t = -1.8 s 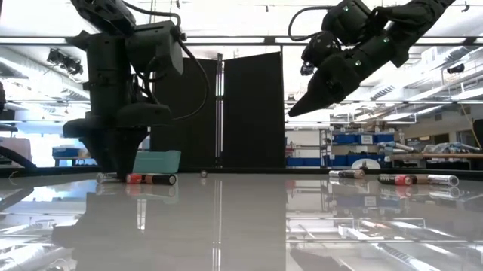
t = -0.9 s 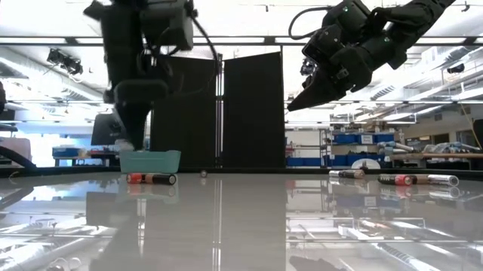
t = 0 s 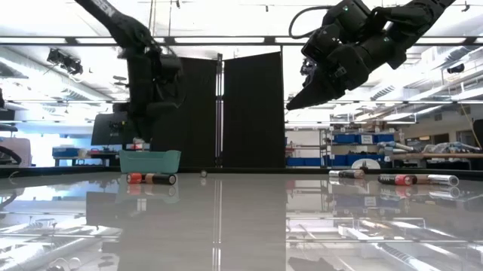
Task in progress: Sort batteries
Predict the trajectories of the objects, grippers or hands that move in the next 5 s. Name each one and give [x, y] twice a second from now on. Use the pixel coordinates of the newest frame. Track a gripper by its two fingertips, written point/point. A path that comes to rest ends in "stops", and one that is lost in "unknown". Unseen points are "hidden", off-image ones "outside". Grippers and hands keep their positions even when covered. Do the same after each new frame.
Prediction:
silver battery: [140, 142] [158, 152] hidden hidden hidden hidden hidden hidden hidden hidden hidden
robot's left gripper: [143, 141]/[145, 141] [163, 151]/[164, 152] [160, 159]/[162, 160] [158, 164]/[160, 165] [156, 165]/[161, 167] [179, 136]/[179, 136] [203, 95]/[203, 95] [207, 93]/[207, 93] [200, 99]/[200, 99] [193, 96]/[193, 96] [191, 106]/[191, 106]
robot's right gripper: [288, 107]/[288, 107] [287, 105]/[287, 105] [288, 106]/[288, 106] [290, 111]/[290, 111] [290, 111]/[290, 111] [289, 113]/[289, 113] [289, 113]/[289, 113] [288, 111]/[288, 111] [290, 115]/[291, 115] [296, 120]/[297, 120] [313, 129]/[314, 129]

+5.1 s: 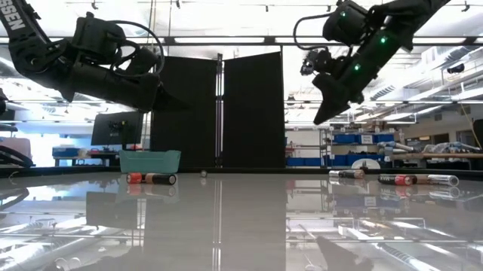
black and copper battery: [359, 171] [359, 171] [359, 171] [359, 171] [359, 171] [359, 171] [359, 171] [359, 171] [359, 171] [359, 171] [348, 157]
robot's right gripper: [316, 124]/[316, 124] [350, 150]/[353, 149] [351, 164]/[359, 162] [348, 169]/[355, 167] [346, 155]/[353, 153] [350, 167]/[357, 165] [351, 172]/[356, 171] [353, 171]/[358, 170] [354, 173]/[358, 172] [361, 174]/[363, 173] [353, 161]/[354, 161]

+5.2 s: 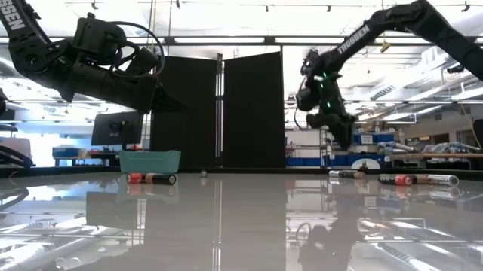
black and copper battery: [340, 148] [326, 105] [373, 87] hidden hidden hidden hidden hidden hidden hidden hidden
robot's left gripper: [190, 109]/[190, 109] [190, 108]/[190, 108] [190, 108]/[190, 108] [190, 108]/[190, 108] [190, 109]/[190, 109] [194, 102]/[195, 102] stops
robot's right gripper: [346, 149]/[347, 149] [331, 106]/[333, 107] [388, 88]/[390, 89] outside outside outside outside [409, 110]/[405, 114] [328, 128]/[328, 128] [339, 125]/[341, 128] [365, 132]/[374, 139]

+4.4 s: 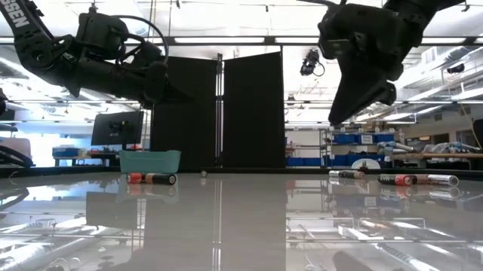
red and black battery: [395, 179] [395, 179] [395, 179] [395, 179] [396, 180] [386, 169] [313, 116] [261, 53] [253, 19] [253, 14] [253, 10]
black and copper battery: [416, 179] [416, 179] [416, 179] hidden hidden [390, 178] [382, 177] [370, 176] [366, 176] stops
robot's left gripper: [195, 100]/[195, 100] [194, 101]/[195, 101] [194, 102]/[194, 101] [194, 102]/[194, 102] [194, 102]/[194, 102] [194, 102]/[194, 102] [195, 73]/[195, 72] [203, 37]/[201, 33] [238, 21]/[233, 6] [260, 8]/outside [258, 4]/outside
robot's right gripper: [334, 122]/[335, 124] [362, 133]/[370, 138] [385, 145]/[400, 147] [392, 168]/[408, 171] [404, 186]/[415, 188] [411, 186]/[416, 187] [315, 120]/[318, 124] [261, 57]/[262, 61] [256, 28]/[257, 33] stops

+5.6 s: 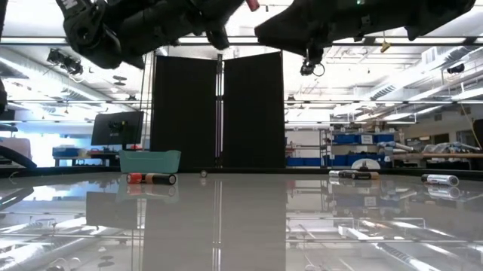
red and black battery: [250, 1] [166, 31] [82, 61] hidden hidden hidden hidden hidden hidden hidden hidden
robot's left gripper: outside [217, 22]/[216, 18] [105, 60]/[103, 55] outside outside outside outside outside outside [9, 70]/[9, 69] [145, 74]/[145, 74]
robot's right gripper: [256, 32]/[259, 40] [263, 63]/[266, 67] [267, 92]/[268, 93] [265, 97]/[266, 98] [265, 97]/[266, 97] [265, 95]/[265, 96] [265, 97]/[266, 97] [266, 98]/[266, 99] [266, 99]/[266, 99] [268, 102]/[268, 102] [278, 100]/[278, 100]

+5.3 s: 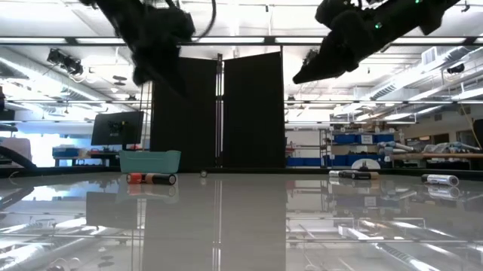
black and copper battery: [365, 175] [365, 175] [365, 175] [365, 175] [365, 175] [369, 171] [398, 137] hidden hidden hidden hidden
robot's left gripper: [187, 97]/[187, 97] [211, 101]/[212, 100] [240, 92]/[240, 90] [238, 95]/[238, 93] [238, 95]/[238, 93] [238, 95]/[238, 93] [238, 95]/[238, 93] [238, 96]/[238, 94] [237, 97]/[238, 95] [236, 101]/[236, 99] [231, 113]/[232, 111]
robot's right gripper: [295, 82]/[295, 82] [332, 116]/[333, 116] [358, 138]/[359, 139] [365, 150]/[363, 151] [374, 176]/[371, 173] [377, 181]/[376, 180] [407, 141]/[407, 142] outside outside outside outside

